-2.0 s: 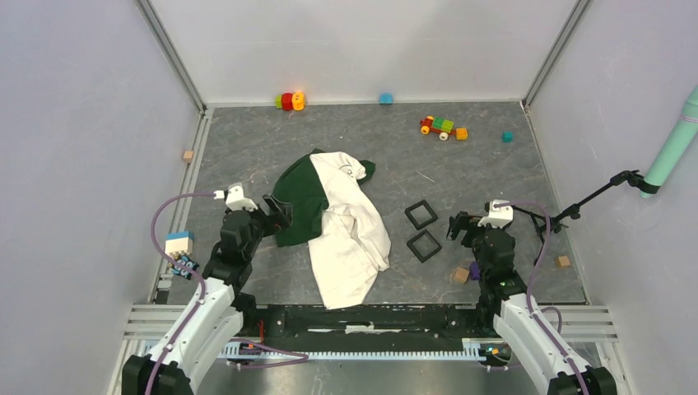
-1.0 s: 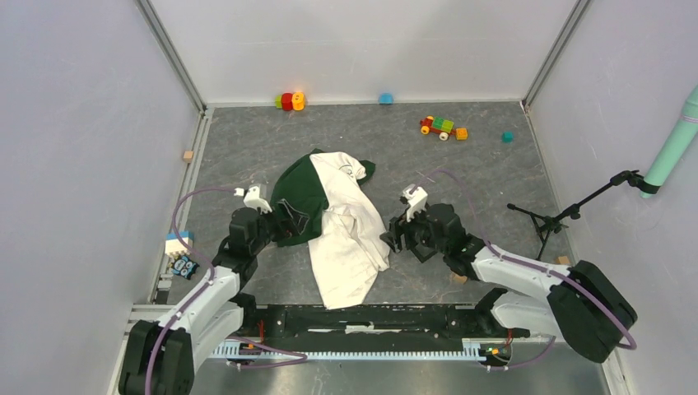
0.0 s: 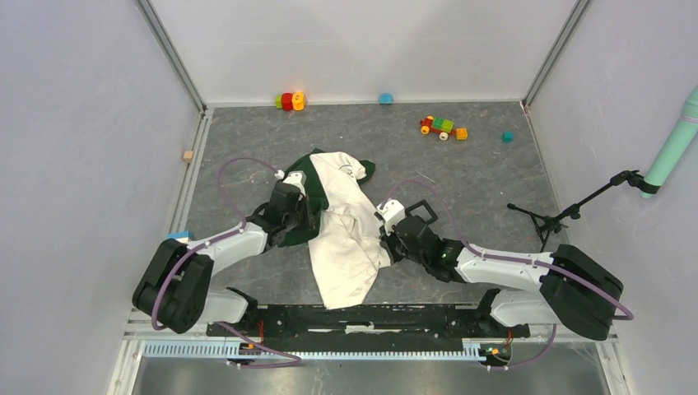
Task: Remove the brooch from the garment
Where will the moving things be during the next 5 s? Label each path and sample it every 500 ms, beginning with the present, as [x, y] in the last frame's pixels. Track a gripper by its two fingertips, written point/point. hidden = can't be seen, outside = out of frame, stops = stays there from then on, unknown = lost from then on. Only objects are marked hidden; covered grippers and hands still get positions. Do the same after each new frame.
green and white shirt: [336, 222] [349, 177] [313, 145] [335, 166] [311, 92] [336, 161] [348, 193] [346, 205] stops
robot's left gripper: [313, 218]/[313, 218] [286, 134]/[286, 134] [186, 91]/[186, 91] [241, 64]/[241, 64] [185, 54]/[185, 54] [292, 226]/[292, 226] [321, 275]/[321, 275] [312, 252]/[340, 254] [304, 196]/[324, 188] [315, 146]/[329, 138] [320, 142]/[324, 141]
robot's right gripper: [382, 241]/[382, 241] [403, 133]/[403, 133] [426, 86]/[426, 86] [406, 75]/[406, 75] [424, 43]/[424, 43] [416, 197]/[416, 197] [416, 229]/[416, 229] [406, 211]/[420, 205] [376, 190]/[391, 184] [376, 196]/[376, 196] [372, 207]/[383, 202]

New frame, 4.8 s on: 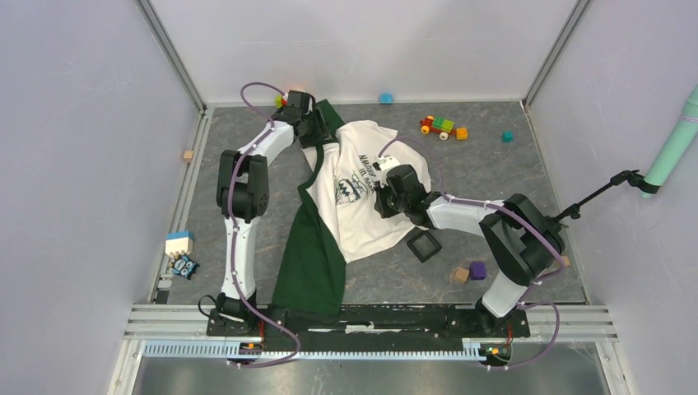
green and white shirt: [345, 210] [344, 213] [343, 217] [342, 220] [337, 227] [340, 228] [340, 228] [340, 228] [342, 229] [348, 232] [353, 235]
round brooch: hidden hidden hidden [304, 204] [306, 215] [308, 217] hidden [306, 220] [310, 220] [324, 216] [336, 214]
black square frame: [424, 245] [425, 246] [426, 247] [427, 248] [432, 254] [435, 257] stops
robot's left gripper: [318, 144]/[331, 138] [313, 149]/[313, 149] [284, 173]/[284, 173] [261, 221]/[261, 221] [257, 250]/[272, 234] [265, 226]/[283, 215] [298, 213]/[322, 212] [302, 213]/[319, 215] [314, 214]/[323, 215] [321, 209]/[331, 210] [331, 209]/[340, 210]
robot's right gripper: [376, 206]/[377, 206] [365, 184]/[377, 180] [384, 196]/[384, 196] [400, 183]/[400, 183] [395, 236]/[395, 236] [386, 222]/[396, 215] [381, 216]/[394, 207] [382, 221]/[395, 212] [357, 220]/[371, 209] [345, 223]/[356, 210] [337, 221]/[346, 202]

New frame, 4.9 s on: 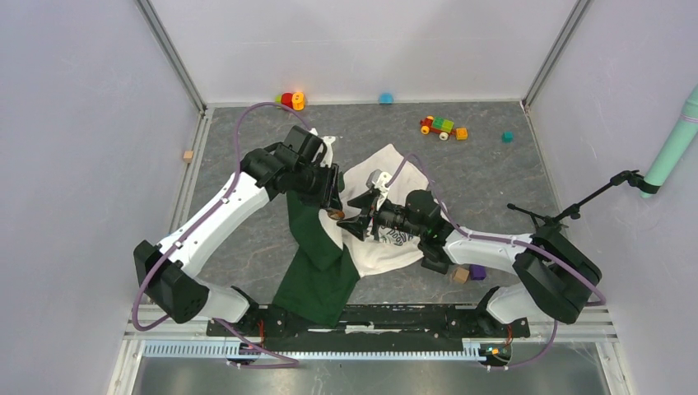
round brooch: [336, 214] [335, 215] [338, 214] [344, 213] [344, 215] [343, 216] [341, 217] [342, 216] [351, 211] [361, 208] [362, 207]
robot's left gripper: [330, 207]/[340, 208] [333, 212]/[342, 214] [325, 210]/[343, 213] [317, 201]/[339, 215] [335, 195]/[343, 215] [344, 202]/[344, 203] [340, 206]/[340, 206] [341, 202]/[341, 202] [346, 199]/[346, 199] [351, 192]/[351, 192] [354, 190]/[354, 190]
robot's right gripper: [338, 221]/[347, 202] [336, 219]/[340, 208] [338, 219]/[339, 218] [347, 215]/[347, 215] [345, 213]/[345, 213] [342, 214]/[343, 214] [342, 216]/[343, 215] [338, 217]/[339, 216] [361, 212]/[367, 202] [363, 198]/[365, 189] [359, 191]/[359, 187]

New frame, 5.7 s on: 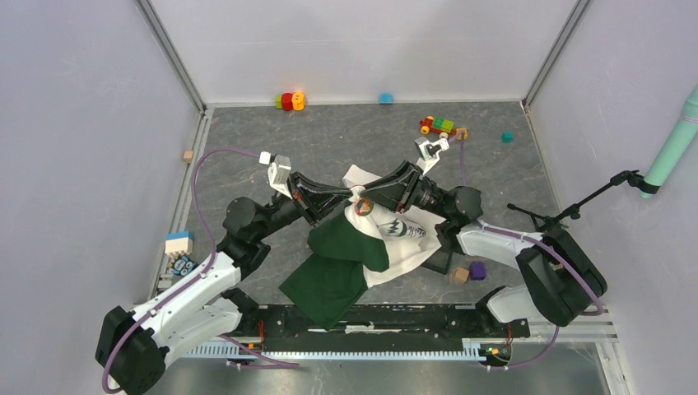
green and white shirt: [360, 243] [360, 243] [360, 243] [359, 243] [358, 243] [358, 243] [360, 232] [345, 162] [340, 141] stops
round brooch: [362, 205] [361, 206] [358, 204] [353, 203] [345, 206] [339, 210] [323, 205] [308, 196] [317, 199] [334, 202] [339, 202]
robot's left gripper: [351, 190]/[351, 190] [353, 190]/[353, 190] [352, 184]/[352, 184] [351, 185]/[351, 185] [343, 187]/[343, 187] [332, 193]/[332, 193] [325, 197]/[325, 197] [299, 188]/[299, 188] [315, 193]/[315, 193] [333, 198]/[333, 198] [334, 195]/[334, 195]
robot's right gripper: [361, 191]/[360, 187] [358, 194]/[357, 193] [354, 190]/[354, 190] [350, 191]/[351, 189] [351, 206]/[356, 194] [355, 217]/[360, 212] [352, 176]/[352, 176] [335, 90]/[335, 90] [359, 167]/[374, 158] [362, 214]/[369, 200] [348, 206]/[352, 194]

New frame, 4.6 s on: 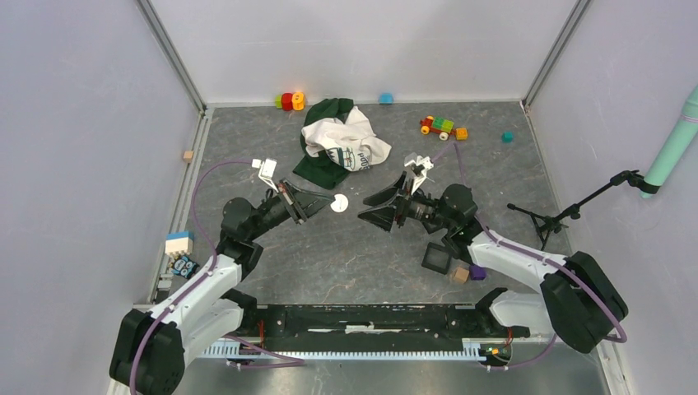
round brooch: [339, 203] [339, 202] [339, 203] [339, 203] [337, 204] [338, 206] [339, 208] [340, 209] [341, 214] [342, 215] [345, 221]
robot's left gripper: [334, 197]/[334, 197] [334, 195]/[334, 195] [334, 197]/[334, 197] [335, 197]/[335, 197] [332, 198]/[332, 198] [331, 201]/[331, 201] [332, 202]/[332, 202] [334, 204]/[334, 204] [336, 206]/[337, 208] [339, 213]/[339, 213] [342, 218]/[342, 218]
robot's right gripper: [358, 213]/[363, 200] [346, 206]/[349, 195] [340, 204]/[341, 196] [339, 202]/[339, 200] [338, 202]/[338, 201] [342, 204]/[346, 193] [346, 202]/[346, 200] [346, 204]/[346, 203] [347, 208]/[347, 208] [347, 209]/[348, 208] [388, 203]/[410, 191]

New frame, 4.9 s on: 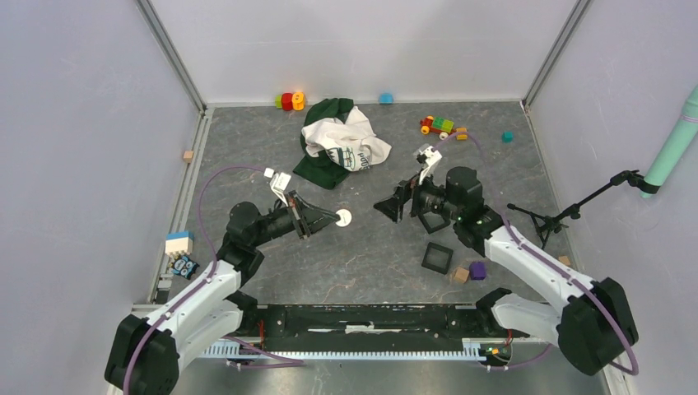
round brooch: [344, 217] [351, 238] [347, 240] [348, 241] [348, 241] [349, 240] [355, 236] [361, 231] [360, 233] [352, 232] [350, 228]
black square frame: [434, 218] [434, 218] [434, 218] [433, 218] [429, 219] [417, 220] [402, 228] [387, 236] [378, 242] [371, 248] [363, 244]
robot's left gripper: [339, 216]/[339, 216] [348, 235]/[348, 235] [343, 238]/[343, 238] [344, 238]/[344, 238] [344, 239]/[344, 239] [344, 239]/[344, 239] [346, 235]/[346, 235] [358, 229]/[358, 229] [360, 230]/[360, 230] [347, 232]/[347, 232] [347, 227]/[347, 227]
robot's right gripper: [375, 204]/[393, 189] [424, 211]/[451, 206] [421, 217]/[446, 213] [418, 217]/[443, 209] [421, 219]/[443, 211] [404, 220]/[422, 214] [384, 235]/[398, 231] [378, 235]/[391, 231] [376, 232]/[388, 229] [372, 235]/[381, 236] [367, 231]/[374, 235]

